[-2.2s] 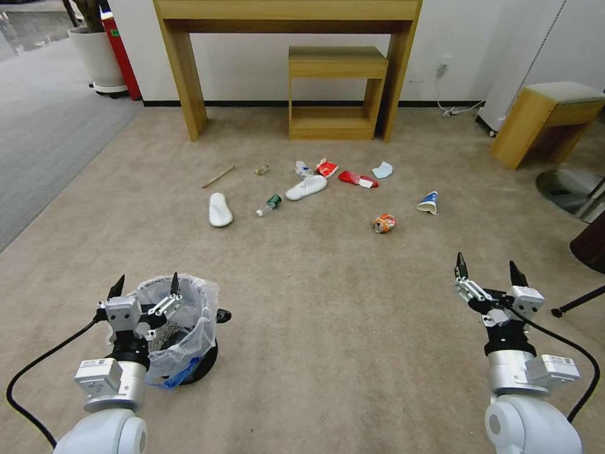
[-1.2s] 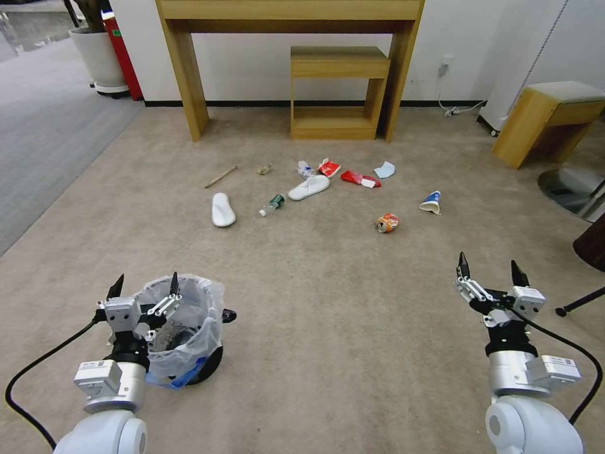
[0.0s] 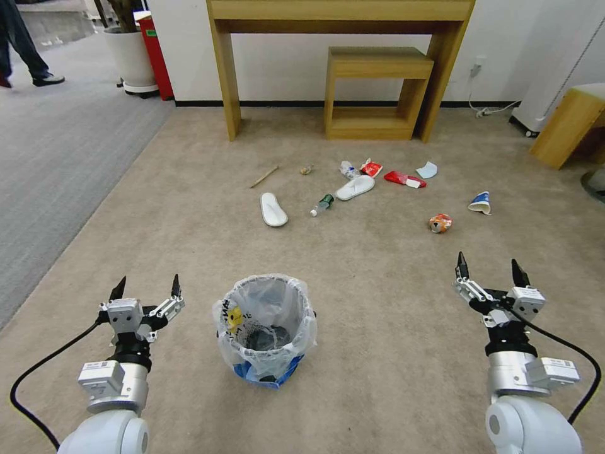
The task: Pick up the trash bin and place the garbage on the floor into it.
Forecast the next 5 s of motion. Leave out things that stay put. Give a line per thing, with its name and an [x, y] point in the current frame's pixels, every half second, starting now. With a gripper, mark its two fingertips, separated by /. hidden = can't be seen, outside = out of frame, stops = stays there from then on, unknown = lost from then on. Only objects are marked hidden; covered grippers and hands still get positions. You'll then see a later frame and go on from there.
trash bin lined with plastic bag: [266, 329] [267, 329] [267, 332] [266, 340] [265, 348] [265, 354] stops
robot's left gripper: [127, 282]/[179, 279] [127, 283]/[179, 279] [126, 283]/[179, 279] [126, 282]/[178, 279] [125, 282]/[177, 278] [126, 285]/[179, 281] [150, 286]/[199, 285] [164, 287]/[210, 290] [183, 301]/[227, 303] [198, 320]/[240, 322] [197, 336]/[239, 338]
robot's right gripper: [514, 262]/[461, 255] [514, 264]/[461, 256] [514, 265]/[461, 257] [514, 265]/[461, 258] [514, 265]/[460, 258] [519, 264]/[465, 256] [519, 264]/[464, 257] [516, 267]/[462, 261] [517, 273]/[462, 266] [521, 279]/[466, 271] [524, 279]/[468, 271]

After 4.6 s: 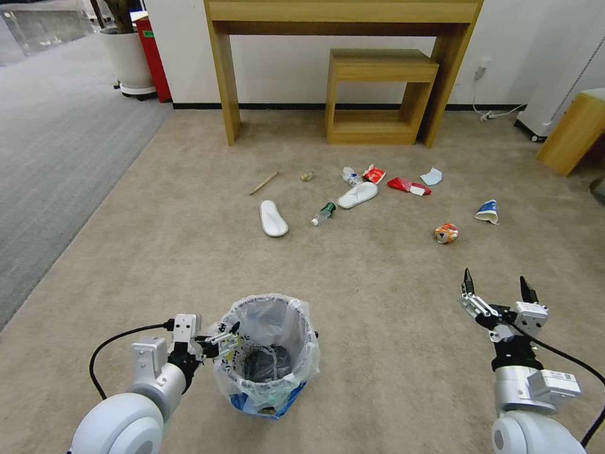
robot's left gripper: [198, 324]/[240, 326] [198, 339]/[240, 340] [199, 344]/[241, 345] [197, 347]/[237, 346] [194, 349]/[234, 347] [193, 352]/[233, 349] [193, 355]/[233, 351] [191, 349]/[230, 344] [191, 349]/[229, 344] [190, 351]/[228, 347] [196, 346]/[221, 343]

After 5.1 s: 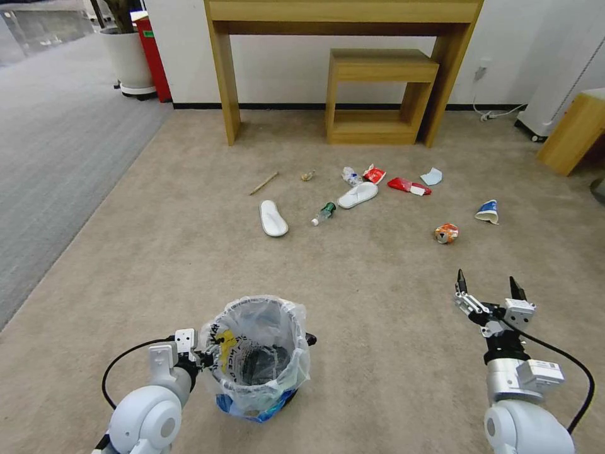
trash bin lined with plastic bag: [255, 357] [256, 358] [254, 357] [251, 357] [243, 354] [234, 342] [228, 328] [224, 323] stops
robot's left gripper: [197, 345]/[219, 343] [203, 345]/[220, 343] [213, 344]/[214, 344] [212, 343]/[213, 343] [201, 332]/[203, 332] [195, 322]/[196, 322] [184, 309]/[185, 309] [180, 307]/[182, 307] stops

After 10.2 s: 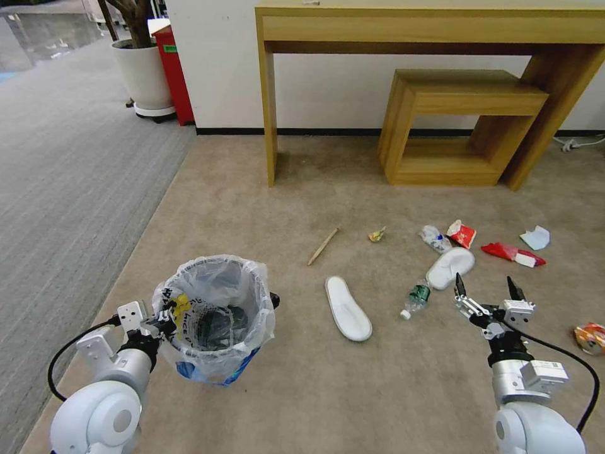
robot's right gripper: [509, 279]/[458, 275] [509, 280]/[458, 276] [510, 280]/[459, 276] [504, 275]/[452, 274] [494, 274]/[445, 275] [443, 293]/[406, 313] [424, 325]/[394, 353] [410, 347]/[386, 379] [393, 363]/[372, 399] [385, 372]/[362, 405] [386, 373]/[363, 404]

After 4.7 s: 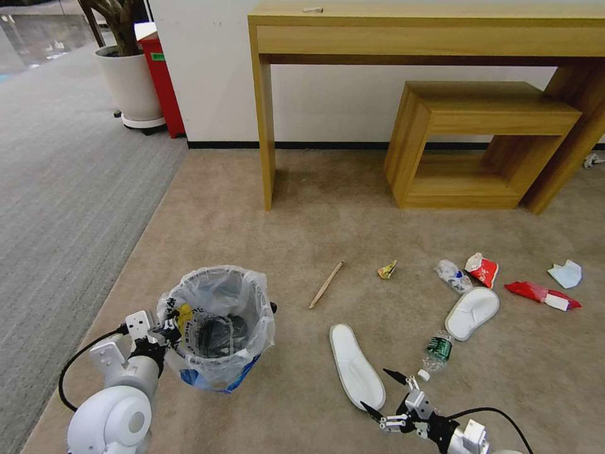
robot's right gripper: [385, 372]/[362, 404] [385, 374]/[363, 405] [388, 377]/[365, 405] [395, 375]/[370, 401] [392, 375]/[365, 398] [385, 372]/[356, 393] [389, 372]/[360, 392] [384, 370]/[356, 389] [378, 371]/[349, 390] [378, 369]/[351, 386] [370, 365]/[346, 380]

